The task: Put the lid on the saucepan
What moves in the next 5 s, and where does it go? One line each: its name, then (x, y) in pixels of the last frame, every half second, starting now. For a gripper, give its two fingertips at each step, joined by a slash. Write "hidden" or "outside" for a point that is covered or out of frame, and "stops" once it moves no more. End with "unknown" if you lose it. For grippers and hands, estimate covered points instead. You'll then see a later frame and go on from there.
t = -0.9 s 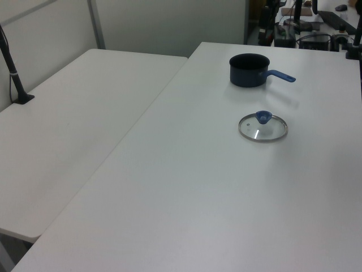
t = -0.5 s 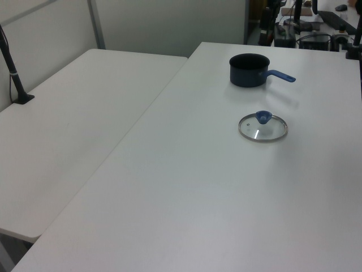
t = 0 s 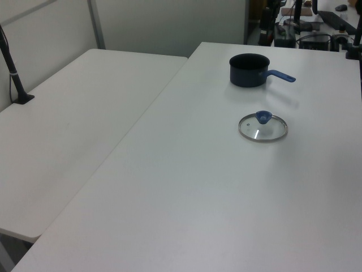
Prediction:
glass lid with blue knob: (263, 126) (263, 126) (263, 126) (263, 127) (259, 122) (250, 88) (241, 49) (243, 48) (249, 49) (252, 53) (251, 57)
gripper: (270, 30)/(263, 41) (279, 46)/(282, 57) (273, 88)/(272, 101) (263, 114)/(257, 125) (259, 118)/(254, 125) (247, 81)/(242, 86) (245, 42)/(236, 44) (245, 43)/(236, 44) (253, 42)/(245, 45) (255, 48)/(246, 51) (257, 47)/(245, 51)

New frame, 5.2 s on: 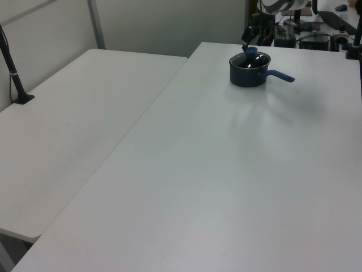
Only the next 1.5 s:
gripper: (258, 46)/(245, 50) (269, 22)/(256, 25) (288, 10)/(274, 14) (269, 32)/(260, 43)

